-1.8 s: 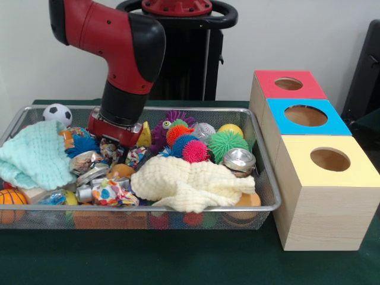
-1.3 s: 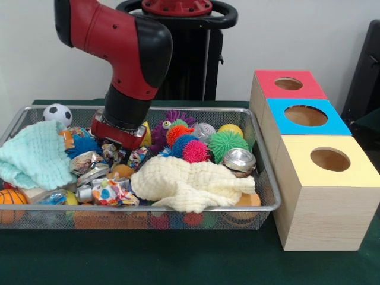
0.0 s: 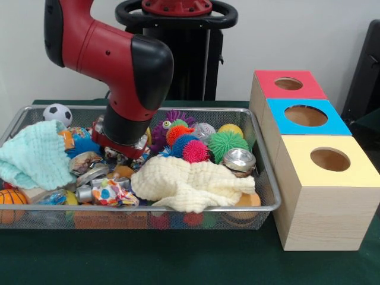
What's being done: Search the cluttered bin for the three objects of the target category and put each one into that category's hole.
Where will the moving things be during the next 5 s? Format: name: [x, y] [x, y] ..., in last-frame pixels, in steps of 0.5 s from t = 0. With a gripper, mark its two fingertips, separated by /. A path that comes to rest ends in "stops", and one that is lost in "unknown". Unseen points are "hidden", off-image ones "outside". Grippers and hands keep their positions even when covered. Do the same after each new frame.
multicoloured spiky caterpillar toy: [186, 141] [189, 141] [194, 141] [191, 141] stops
blue spiky ball: [84, 150] [94, 156] stops
gripper: [116, 170]/[97, 163] [151, 169]/[132, 163] [161, 166]/[141, 160] [156, 171]/[136, 165] [157, 174]/[137, 168] [156, 175]/[136, 170] [152, 172]/[133, 166] [156, 170]/[136, 166] [160, 167]/[140, 163] [155, 169]/[135, 165] [124, 178]/[104, 173]

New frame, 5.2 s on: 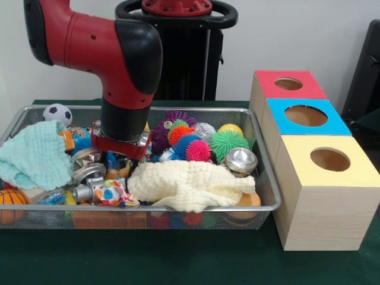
brown plush monkey: [118, 175] [119, 175] [121, 177] [121, 177] [123, 174] [131, 163] [141, 156] [143, 152] [144, 132] [155, 117] [182, 101]
gripper: [125, 180]/[105, 176] [128, 179]/[108, 176] [119, 177]/[119, 177] [120, 177]/[119, 177] [121, 174]/[120, 173] [127, 158]/[126, 158] [138, 150]/[137, 150] [139, 151]/[139, 151] [138, 124]/[138, 124] [148, 111]/[147, 110] [174, 99]/[174, 99]

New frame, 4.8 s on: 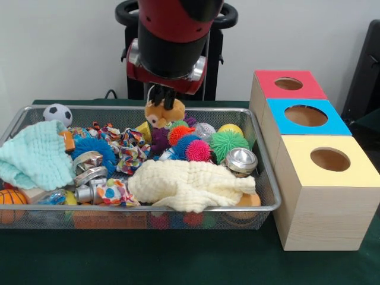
brown plush monkey: [164, 113] [210, 83] [250, 33] [257, 16] [254, 26] [259, 28] [263, 32] [265, 45] [269, 52] [273, 55] [275, 60]
gripper: [159, 106]/[158, 105] [201, 79]/[201, 79] [246, 25]/[246, 25] [254, 2]/[254, 2] [250, 17]/[250, 17] [258, 18]/[258, 18] [261, 22]/[261, 22] [263, 36]/[263, 36] [268, 44]/[268, 44] [273, 46]/[273, 46] [274, 52]/[274, 52]

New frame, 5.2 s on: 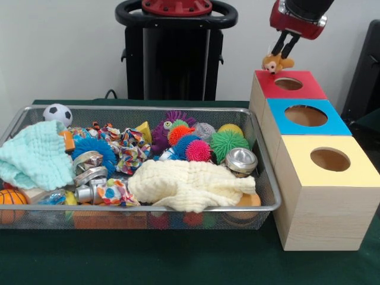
brown plush monkey: [277, 63] [285, 67] [289, 69] [288, 74] [287, 79] [287, 79] [287, 79] [285, 80] [282, 82] hidden hidden
gripper: [277, 55]/[277, 55] [284, 58]/[284, 58] [289, 60]/[289, 60] [296, 63]/[279, 57] [296, 63]/[278, 57] [295, 63]/[276, 57] [298, 67]/[279, 62] [304, 72]/[286, 67] [295, 87]/[276, 83] [276, 86]/[257, 80] [276, 85]/[257, 80]

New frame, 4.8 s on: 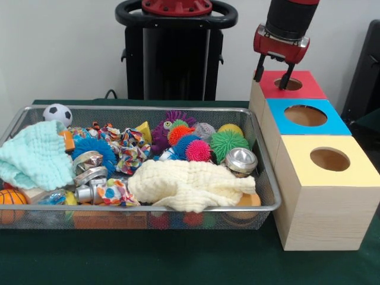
gripper: [276, 85]/[257, 80] [276, 83]/[257, 78] [261, 76]/[243, 69] [220, 124]/[201, 116] [215, 139]/[195, 130] [203, 100]/[182, 90] [188, 75]/[168, 65] [158, 76]/[139, 67] [150, 81]/[132, 73] [159, 85]/[141, 80] [176, 77]/[158, 75]

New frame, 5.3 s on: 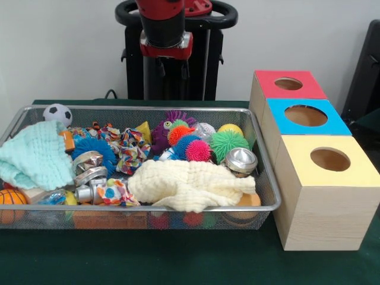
multicoloured spiky caterpillar toy: [188, 141] [188, 141] [188, 141] [180, 146] [160, 148] [153, 148] stops
crushed clear plastic bottle: [200, 137] [200, 137] [200, 137] [190, 136] [172, 132] stops
gripper: [180, 75]/[163, 74] [189, 92]/[171, 92] [198, 120]/[179, 120] [192, 128]/[172, 128] [152, 129]/[132, 127] [115, 125]/[94, 122] [109, 126]/[88, 123] [125, 125]/[104, 123] [125, 101]/[106, 100] [119, 79]/[101, 78] [153, 83]/[135, 84]

